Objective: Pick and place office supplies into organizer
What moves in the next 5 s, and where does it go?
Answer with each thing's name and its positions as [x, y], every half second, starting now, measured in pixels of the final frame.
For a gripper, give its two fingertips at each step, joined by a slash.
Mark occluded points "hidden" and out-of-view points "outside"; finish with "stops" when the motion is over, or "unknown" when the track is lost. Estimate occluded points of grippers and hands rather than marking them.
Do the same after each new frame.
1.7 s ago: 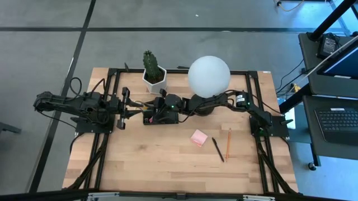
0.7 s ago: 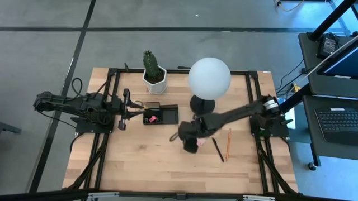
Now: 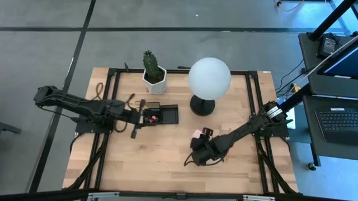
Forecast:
pink sticky note pad: [199, 138] [193, 144] [187, 150] [184, 153] [185, 152] [186, 152] [185, 152] [183, 152] stops
robot's left gripper: [157, 121]/[156, 125] [164, 131]/[163, 134] [175, 146]/[174, 149] [181, 149]/[180, 152] [180, 148]/[179, 151] [179, 149]/[179, 152] stops
robot's right gripper: [195, 148]/[198, 141] [189, 158]/[190, 151] [185, 164]/[185, 157] [186, 166]/[184, 158] [187, 164]/[186, 156] [188, 160]/[188, 155] [187, 158]/[187, 154] [183, 154]/[184, 150] [180, 151]/[180, 146] [184, 151]/[184, 147] [181, 153]/[181, 149]

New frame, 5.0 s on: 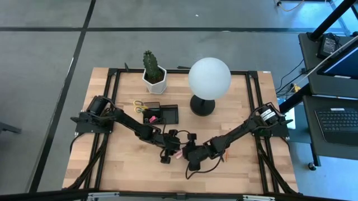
pink sticky note pad: [180, 152] hidden hidden hidden [177, 142] [170, 127] [168, 115] [169, 113] [169, 114] stops
robot's left gripper: [178, 151]/[177, 154] [178, 151]/[177, 153] [178, 151]/[177, 152] [174, 147]/[173, 150] [164, 135]/[163, 138] [154, 131]/[153, 133] stops
robot's right gripper: [181, 153]/[181, 149] [179, 155]/[179, 150] [180, 155]/[180, 152] [180, 154]/[180, 154] [173, 150]/[173, 150] [164, 133]/[164, 133] [166, 117]/[166, 117] [167, 115]/[167, 115] [167, 117]/[167, 117] [167, 118]/[167, 116] [167, 120]/[167, 115]

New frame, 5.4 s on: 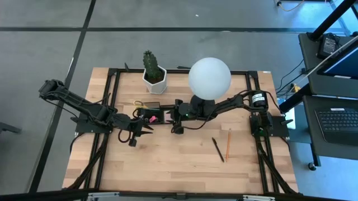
robot's right gripper: [165, 121]/[166, 114] [170, 133]/[171, 127] [194, 145]/[197, 138] [209, 141]/[214, 136] [209, 140]/[213, 136] [209, 143]/[214, 139] [209, 143]/[214, 139] [210, 143]/[214, 140] [208, 144]/[211, 141] [210, 146]/[213, 142] [209, 150]/[213, 146]

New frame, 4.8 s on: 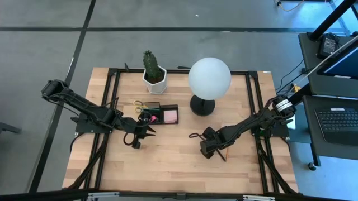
robot's right gripper: [211, 149]/[214, 145] [207, 152]/[210, 148] [209, 150]/[213, 147] [210, 147]/[213, 143] [206, 148]/[209, 145] [205, 151]/[209, 148] [205, 155]/[208, 152] [207, 154]/[209, 152] [207, 153]/[209, 151] [209, 152]/[209, 151] [207, 150]/[208, 149]

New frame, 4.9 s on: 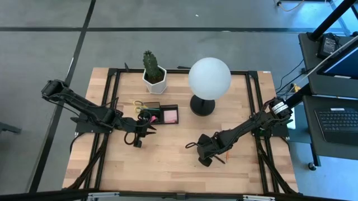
black pen: [214, 156] [214, 154] [215, 152] [217, 150] [213, 146] [207, 143] [200, 140] hidden [149, 102] [149, 104] [150, 106]
robot's left gripper: [157, 130]/[156, 133] [157, 130]/[156, 133] [157, 129]/[156, 132] [157, 128]/[157, 130] [157, 128]/[157, 130] [157, 128]/[157, 130] [149, 135]/[148, 137] [136, 142]/[136, 144] [132, 144]/[132, 146] stops
robot's right gripper: [207, 150]/[208, 149] [207, 150]/[207, 149] [209, 148]/[210, 146] [210, 144]/[211, 142] [210, 145]/[211, 144] [209, 145]/[209, 144] [196, 140]/[196, 139] [162, 116]/[162, 116] [148, 100]/[148, 99] [146, 103]/[146, 103] [148, 107]/[148, 106]

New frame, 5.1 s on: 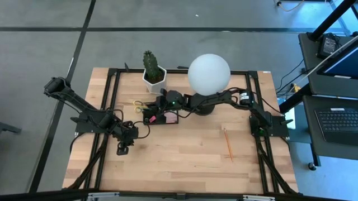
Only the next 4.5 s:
orange pencil: [228, 145] [228, 145] [228, 145] [228, 145] [228, 145] [228, 145] [229, 146] [231, 143] [223, 144] [216, 145]
robot's left gripper: [134, 143]/[133, 145] [134, 143]/[133, 145] [135, 143]/[135, 145] [139, 141]/[139, 143] [142, 142]/[142, 144] [142, 142]/[142, 144] [142, 142]/[142, 144] [143, 141]/[142, 143] [143, 140]/[143, 142] [149, 136]/[148, 138]
robot's right gripper: [148, 107]/[148, 106] [147, 108]/[148, 103] [161, 122]/[161, 116] [196, 141]/[199, 135] [220, 135]/[224, 131] [221, 132]/[226, 129] [221, 132]/[225, 130] [223, 131]/[223, 131] [212, 133]/[212, 133] [202, 132]/[202, 132]

